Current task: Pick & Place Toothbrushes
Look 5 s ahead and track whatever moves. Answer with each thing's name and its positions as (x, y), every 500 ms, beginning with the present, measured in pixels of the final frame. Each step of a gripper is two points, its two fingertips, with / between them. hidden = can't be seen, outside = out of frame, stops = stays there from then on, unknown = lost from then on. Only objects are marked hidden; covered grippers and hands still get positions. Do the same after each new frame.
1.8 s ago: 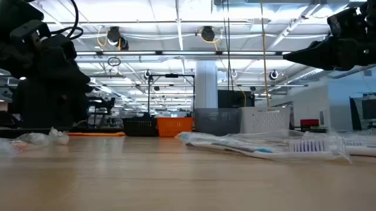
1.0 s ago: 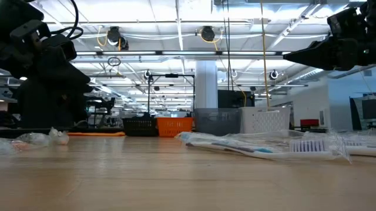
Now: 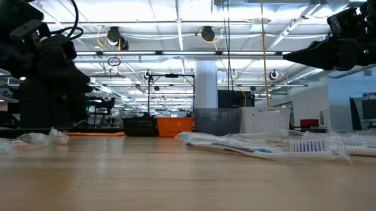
robot's left gripper: (92, 88)/(89, 80) (92, 88)/(89, 80) (92, 89)/(88, 83) (102, 69)/(99, 61) (106, 67)/(105, 60) stops
robot's right gripper: (286, 60)/(284, 60) (286, 59)/(284, 59) (286, 59)/(284, 60) (289, 57)/(285, 62) (284, 59)/(279, 65) (305, 86)/(301, 89) (370, 102)/(366, 107) outside outside outside outside/(374, 141)

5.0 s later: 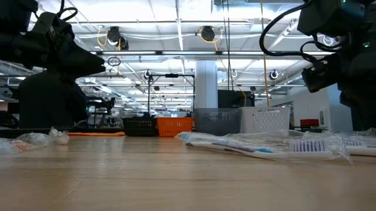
wrapped purple and white toothbrush: (365, 137) (365, 137) (367, 137) (369, 127) (334, 90) (266, 56) (222, 36) (208, 34) (202, 30) (199, 28) (199, 28)
robot's left gripper: (106, 67)/(105, 61) (106, 67)/(105, 61) (106, 67)/(105, 61) (106, 67)/(105, 61) (107, 61)/(106, 53) (108, 55)/(106, 47) (109, 48)/(108, 40) (126, 40)/(125, 32) (173, 31)/(174, 24) (189, 24)/(191, 13) (190, 21)/(194, 4)
robot's right gripper: outside/(374, 141) (368, 148)/(366, 149) (365, 149)/(365, 149) (363, 137)/(363, 138) (291, 75)/(291, 76) (237, 25)/(237, 27) (217, 7)/(217, 8) (206, 6)/(206, 8) outside stops

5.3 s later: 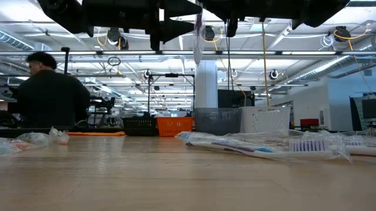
wrapped purple and white toothbrush: (199, 28) (199, 28) (199, 28) (199, 28) (199, 28) (199, 30) (199, 31) (188, 37) (164, 49) (151, 65) (144, 84)
robot's left gripper: (196, 25)/(200, 9) (199, 28)/(203, 11) (216, 31)/(221, 14) (216, 31)/(221, 15) (218, 25)/(218, 24) (218, 28)/(218, 28) (218, 28)/(218, 28) (209, 45)/(210, 44) (173, 57)/(173, 57) (159, 75)/(159, 75) (153, 92)/(153, 92)
robot's right gripper: outside/(197, 0) outside/(197, 0) outside/(197, 1) outside/(197, 1) outside/(197, 1) outside/(197, 3) outside/(197, 11) outside/(197, 11) outside/(196, 10) outside/(196, 6) outside

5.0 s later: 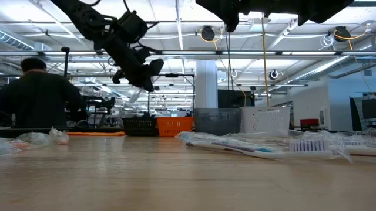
wrapped purple and white toothbrush: (144, 84) (141, 101) (139, 113) (138, 114) (137, 118) (139, 128) stops
robot's left gripper: (153, 92)/(153, 92) (150, 107)/(151, 107) (149, 113)/(149, 113) (148, 114)/(148, 114) (146, 114)/(150, 114) (150, 114)/(155, 113) (144, 104)/(146, 103) (82, 114)/(77, 114) (69, 120)/(60, 120) (64, 127)/(54, 128) (58, 142)/(46, 144)

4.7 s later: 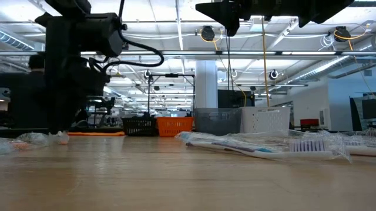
wrapped orange and white toothbrush: (55, 138) (56, 139) (57, 138) (83, 127) (115, 97) (147, 56) (170, 31) (179, 31) (187, 31) (202, 35) (219, 41)
robot's left gripper: (61, 133)/(51, 135) (61, 144)/(50, 146) (60, 145)/(59, 145) (92, 129)/(92, 129) (128, 96)/(128, 96) (163, 31)/(163, 30) (182, 13)/(182, 13) (199, 10)/(199, 9) (202, 13)/(202, 11) (202, 13)/(202, 11) (194, 28)/(197, 21)
robot's right gripper: outside/(197, 7) outside/(197, 7) outside/(197, 7) outside/(197, 7) outside/(197, 11) outside/(197, 12) outside/(197, 6) outside/(197, 5) outside outside/(197, 1) (212, 12)/(212, 12)

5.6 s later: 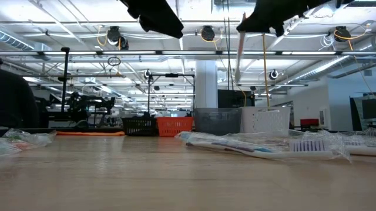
wrapped orange and white toothbrush: (241, 48) (249, 69) (253, 89) (253, 100) (255, 105) (257, 106) hidden hidden hidden hidden hidden
robot's left gripper: (182, 36)/(182, 29) (182, 31)/(181, 23) (182, 31)/(181, 23) (183, 29)/(183, 21) (184, 29)/(183, 21) (184, 29)/(183, 21) (184, 29)/(183, 21) (181, 31)/(181, 23) (178, 35)/(178, 27) stops
robot's right gripper: (239, 31)/(239, 31) (248, 52)/(249, 53) (249, 74)/(249, 74) (251, 89)/(252, 89) (250, 91)/(253, 93) (250, 91)/(256, 94) (249, 90)/(259, 96) (243, 79)/(249, 87) (247, 78)/(248, 92) (300, 102)/(304, 119) (327, 114)/(339, 130)

